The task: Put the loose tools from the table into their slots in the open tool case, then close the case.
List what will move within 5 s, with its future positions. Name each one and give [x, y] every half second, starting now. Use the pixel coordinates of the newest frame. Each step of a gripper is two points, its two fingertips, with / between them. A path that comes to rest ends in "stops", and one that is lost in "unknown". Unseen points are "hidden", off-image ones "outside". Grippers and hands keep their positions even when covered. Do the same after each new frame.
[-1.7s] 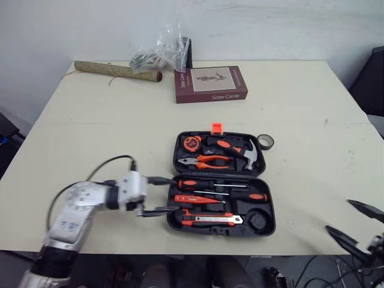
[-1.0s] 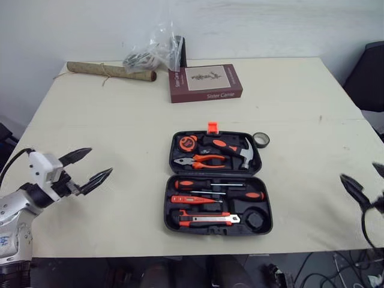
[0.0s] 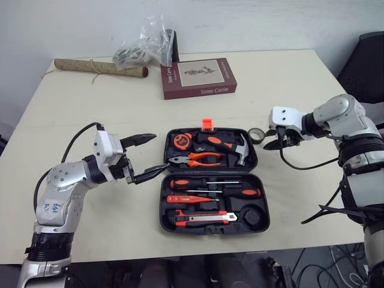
black tape roll: [256, 136] [254, 135] [257, 133] [260, 153] [260, 196] [260, 215] [261, 217] [261, 217] [259, 218] [260, 219] [257, 218]
black tool case with orange latch: [214, 181] [212, 181] [212, 181] [211, 180] [214, 180] [217, 181] [219, 182] [221, 182] [221, 183] [221, 183] [218, 183]
left gripper: [157, 136]/[170, 164] [158, 138]/[171, 167] [159, 140]/[172, 169] [176, 162]/[180, 201] [193, 179]/[191, 224] [196, 179]/[195, 222] [193, 175]/[195, 216] [190, 172]/[193, 212] [180, 172]/[184, 209] [163, 175]/[165, 188] [171, 176]/[171, 178]
right gripper: [263, 148]/[263, 134] [255, 144]/[256, 136] [254, 140]/[254, 135] [260, 163]/[260, 157] [261, 210]/[262, 201] [263, 232]/[261, 218] [268, 236]/[260, 217] [263, 233]/[256, 218] [250, 223]/[251, 218] [271, 192]/[271, 188] [256, 178]/[256, 175]

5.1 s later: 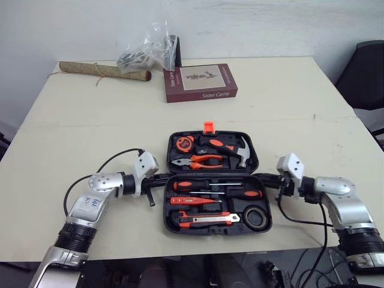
black tape roll: [256, 218] [241, 214] [235, 213] [240, 215] [238, 213] [236, 206] [234, 200] [234, 195] [236, 194] hidden hidden
black tool case with orange latch: [217, 182] [202, 181] [196, 180] [202, 178] [200, 176] [200, 167] [200, 158] [200, 160] [202, 177] [205, 181] [205, 176]
left gripper: [174, 176]/[174, 178] [162, 176]/[162, 178] [147, 167]/[150, 171] [124, 144]/[139, 151] [165, 152]/[166, 155] [162, 143]/[164, 146] [158, 134]/[161, 137] [152, 137]/[157, 144] [146, 149]/[151, 164] [150, 134]/[150, 136] [172, 151]/[171, 154]
right gripper: [250, 178]/[250, 175] [236, 173]/[236, 171] [235, 172]/[237, 168] [247, 165]/[257, 156] [234, 154]/[236, 150] [236, 150]/[238, 146] [238, 145]/[241, 141] [242, 151]/[247, 141] [250, 177]/[257, 158] [257, 214]/[257, 212] [236, 201]/[237, 199]

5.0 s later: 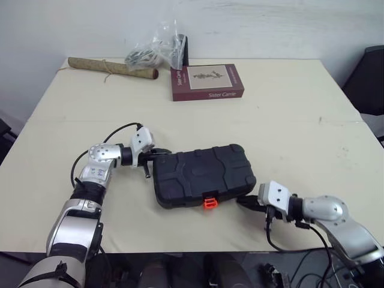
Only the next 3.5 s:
black tool case with orange latch: [205, 176] [197, 173] [199, 173] [198, 174] [196, 174] [194, 174] [191, 174] [188, 174]
left gripper: [172, 151]/[171, 154] [159, 166]/[159, 168] [199, 164]/[199, 166] [214, 164]/[214, 166] [212, 164]/[212, 167] [209, 165]/[209, 168] [188, 158]/[191, 169] [161, 148]/[168, 169]
right gripper: [236, 201]/[237, 199] [232, 172]/[232, 170] [232, 178]/[233, 176] [230, 182]/[232, 180] [226, 184]/[228, 182] [222, 187]/[224, 184] [239, 184]/[243, 174] [263, 178]/[271, 160]

